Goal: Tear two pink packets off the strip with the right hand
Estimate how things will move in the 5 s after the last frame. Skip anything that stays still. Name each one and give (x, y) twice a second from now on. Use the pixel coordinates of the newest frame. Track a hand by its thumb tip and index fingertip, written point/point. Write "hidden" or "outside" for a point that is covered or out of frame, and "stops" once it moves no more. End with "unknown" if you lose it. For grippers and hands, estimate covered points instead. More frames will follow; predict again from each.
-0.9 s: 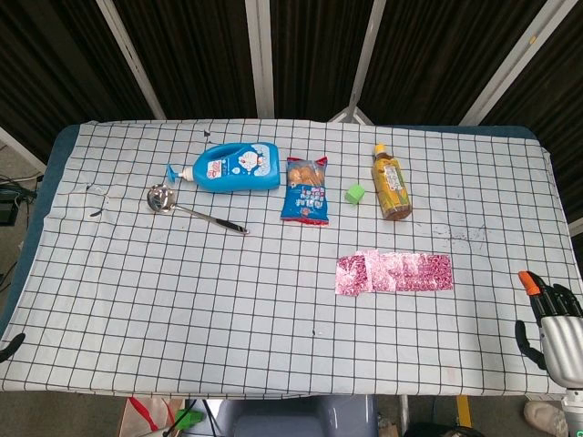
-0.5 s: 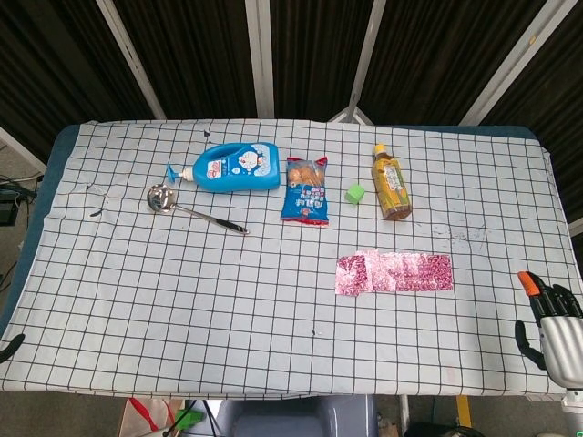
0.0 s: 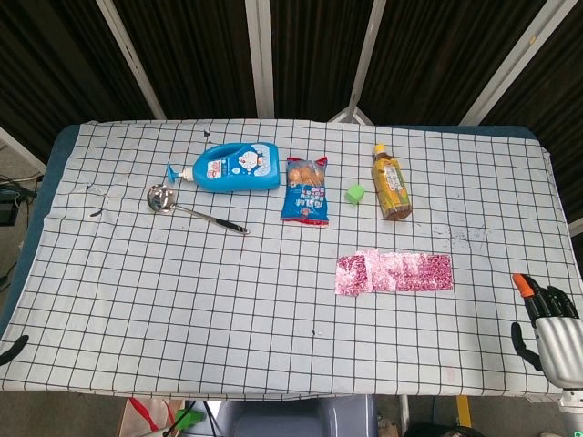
pink patterned packet: (348, 278) (348, 278) (348, 278) (348, 278) (348, 278) (348, 278) (348, 277) (344, 277) (329, 280) (320, 280) (319, 287)
left robot hand: (26, 337)/(0, 289) (24, 337)/(0, 289) (23, 335)/(0, 287) (22, 334)/(0, 285) (23, 332)/(0, 283) (21, 332)/(0, 284) (21, 332)/(0, 284) (22, 331)/(0, 283) (19, 330)/(0, 282) (17, 330)/(0, 282) (14, 330)/(0, 282)
right robot hand: (516, 323)/(516, 275) (469, 310)/(460, 264) (419, 299)/(400, 262) (378, 303)/(356, 272) (368, 304)/(347, 275) (368, 305)/(349, 280) (368, 304)/(349, 280) (364, 302)/(345, 282) (350, 304)/(330, 285) (332, 309)/(314, 290) (327, 306)/(307, 286)

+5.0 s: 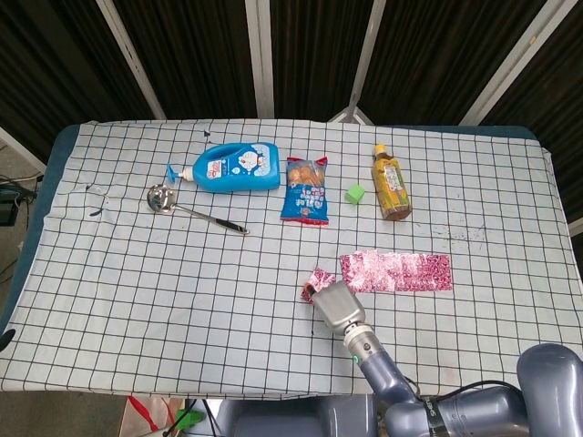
pink patterned packet: (353, 273) (353, 273) (353, 273) (354, 273) (355, 277) (361, 290) (372, 305) (377, 328) (375, 343) stops
right robot hand: (327, 306)/(307, 286) (349, 297)/(330, 275) (363, 294)/(347, 273) (368, 295)/(352, 275) (369, 301)/(352, 280) (377, 315)/(357, 293) (388, 330)/(369, 308) (393, 352)/(373, 330) (387, 357)/(368, 334) (392, 320)/(376, 289) (460, 310)/(456, 263)

